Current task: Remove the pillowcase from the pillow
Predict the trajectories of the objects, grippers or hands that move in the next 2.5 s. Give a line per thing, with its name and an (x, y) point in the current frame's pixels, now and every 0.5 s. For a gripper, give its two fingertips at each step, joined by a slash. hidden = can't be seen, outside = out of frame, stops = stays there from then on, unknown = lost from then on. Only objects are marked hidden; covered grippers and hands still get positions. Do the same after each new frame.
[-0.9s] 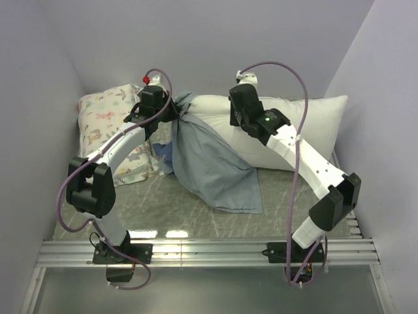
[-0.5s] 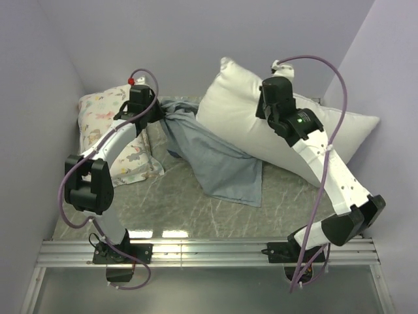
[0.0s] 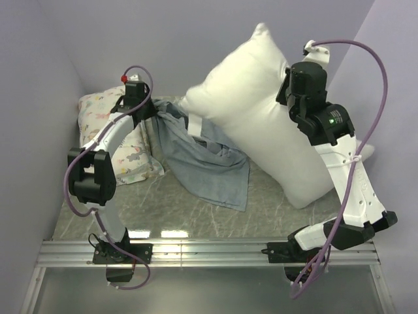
white pillow: (271, 119) (265, 122) (273, 156) (274, 164) stops
blue-grey pillowcase: (204, 157) (178, 136) (184, 143) stops
robot's left gripper: (155, 111)/(155, 111) (153, 88)/(154, 88) (177, 148)/(180, 147) (172, 128)/(191, 122) (159, 134)/(180, 130) unknown
robot's right gripper: (287, 86)/(287, 86) (281, 84)/(281, 84) (271, 119)/(271, 119) (268, 107)/(286, 114) (266, 149)/(287, 156) unknown

